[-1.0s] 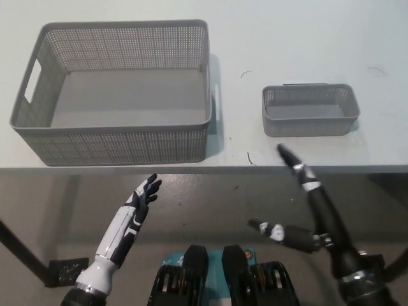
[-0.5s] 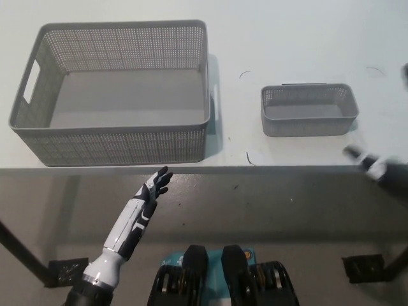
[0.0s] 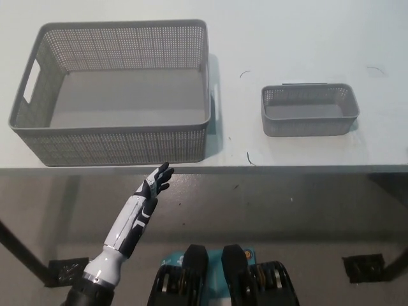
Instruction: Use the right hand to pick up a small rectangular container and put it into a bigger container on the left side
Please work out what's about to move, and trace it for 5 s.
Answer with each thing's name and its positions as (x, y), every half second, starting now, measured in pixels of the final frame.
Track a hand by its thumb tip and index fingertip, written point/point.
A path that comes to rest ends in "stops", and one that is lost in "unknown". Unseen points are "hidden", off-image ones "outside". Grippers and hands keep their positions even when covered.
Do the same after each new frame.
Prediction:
small gray rectangular basket: (310, 110) (310, 110) (310, 110) (310, 110) (310, 110) (310, 110) (310, 110) (312, 112) (309, 106) (298, 65) hidden
left robot hand: (156, 199)/(168, 163) (163, 204)/(175, 169) (166, 224)/(180, 192) (162, 227)/(179, 194) (161, 228)/(178, 194) (162, 229)/(178, 194) (163, 230)/(179, 194) (164, 229)/(180, 192) (164, 228)/(181, 192) (165, 224)/(181, 189) (159, 218)/(175, 182)
right robot hand: outside outside (317, 63)/(309, 7) (296, 93)/(269, 50) (302, 94)/(278, 50) (304, 103)/(283, 59) (305, 121)/(286, 80) (313, 138)/(296, 94) (306, 129)/(303, 87) (291, 88)/(299, 41) outside

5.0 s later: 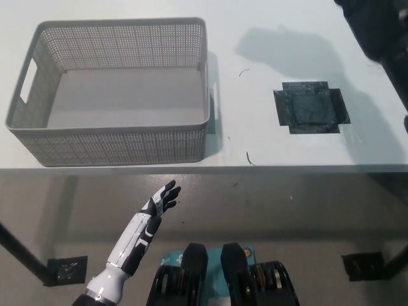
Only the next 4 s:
small gray rectangular basket: hidden hidden (78, 3) (118, 59) (138, 106) stops
left robot hand: (159, 217)/(174, 181) (159, 215)/(174, 179) (161, 215)/(175, 181) (165, 213)/(178, 178) (170, 210)/(183, 176) (172, 212)/(185, 180) (172, 214)/(184, 183) (172, 216)/(184, 187) (173, 217)/(184, 189)
right robot hand: outside outside (74, 20)/(76, 0) (112, 77)/(109, 15) (111, 86)/(108, 27) outside outside (271, 158)/(288, 81) (256, 246)/(273, 168)

